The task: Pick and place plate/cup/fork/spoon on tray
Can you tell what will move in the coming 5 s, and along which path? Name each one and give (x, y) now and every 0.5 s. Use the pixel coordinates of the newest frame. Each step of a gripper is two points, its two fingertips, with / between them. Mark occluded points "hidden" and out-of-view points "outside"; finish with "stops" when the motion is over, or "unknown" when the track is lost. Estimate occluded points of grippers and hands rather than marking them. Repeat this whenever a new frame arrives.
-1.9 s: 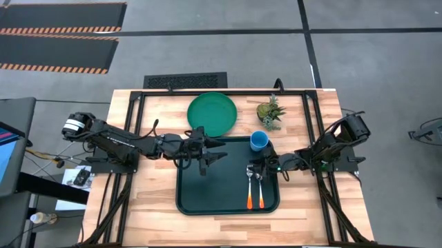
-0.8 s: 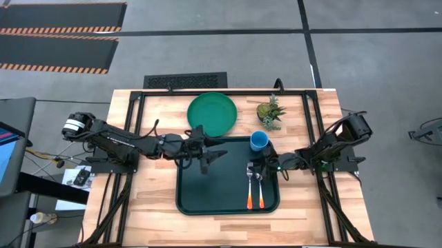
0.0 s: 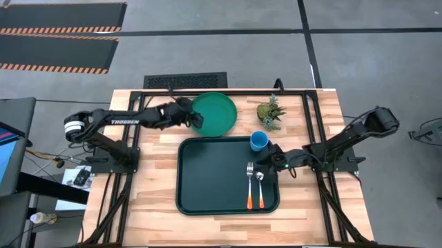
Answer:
green plate: (212, 114) (212, 114) (214, 114) (216, 116) (216, 112) (215, 108) (214, 114) (214, 117) (213, 147) (209, 176) (209, 187)
robot's left gripper: (192, 110)/(199, 113) (185, 108)/(192, 111) (192, 113)/(193, 113) (197, 110)/(197, 110) (195, 100)/(195, 100) (191, 94)/(191, 94) (186, 101)/(186, 101) (187, 106)/(187, 106) (183, 110)/(187, 115) (170, 111)/(175, 117) (170, 111)/(175, 117)
robot's right gripper: (254, 170)/(256, 163) (254, 170)/(256, 164) (254, 170)/(256, 164) (254, 170)/(255, 164) (251, 168)/(252, 161) (244, 149)/(248, 140) (245, 122)/(252, 115) (239, 117)/(241, 116) (234, 133)/(235, 133) (222, 163)/(222, 163) (222, 168)/(222, 168)

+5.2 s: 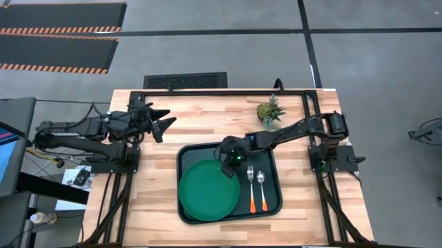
robot's right gripper: (222, 169)/(222, 168) (223, 170)/(223, 169) (221, 171)/(224, 168) (217, 171)/(221, 164) (234, 153)/(239, 145) (258, 136)/(263, 127) (260, 135)/(267, 128) (259, 137)/(266, 130) (260, 137)/(265, 132) (256, 131)/(260, 127) (269, 127)/(275, 121)

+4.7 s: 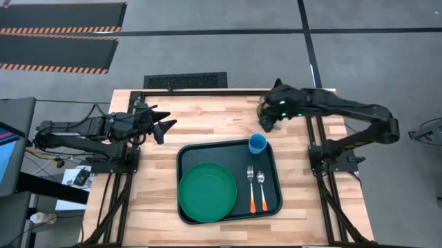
blue cup: (258, 144) (258, 144) (258, 145) (256, 145) (240, 141) (215, 143) (204, 149) (197, 153) stops
robot's left gripper: (170, 113)/(176, 120) (170, 113)/(175, 119) (170, 114)/(175, 121) (170, 113)/(175, 120) (169, 113)/(175, 120) (169, 113)/(175, 120) (168, 113)/(174, 120) (168, 113)/(174, 120) (168, 113)/(174, 120) (167, 110)/(172, 117) (163, 114)/(166, 124)
robot's right gripper: (259, 116)/(262, 112) (261, 137)/(269, 129) (256, 142)/(263, 134) (260, 137)/(260, 137) (245, 134)/(246, 134) (218, 135)/(218, 135) (201, 143)/(201, 143) (200, 146)/(201, 144) (196, 146)/(199, 141) (211, 125)/(213, 116) (263, 108)/(265, 99)

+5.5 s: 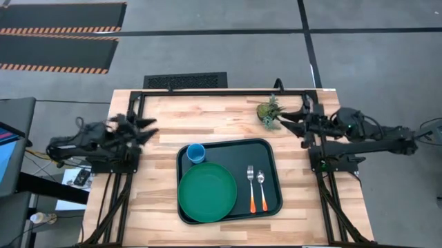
robot's left gripper: (156, 120)/(158, 129) (173, 136)/(174, 144) (171, 133)/(173, 140) stops
robot's right gripper: (280, 122)/(280, 115) (281, 133)/(281, 128) (276, 137)/(276, 131) stops

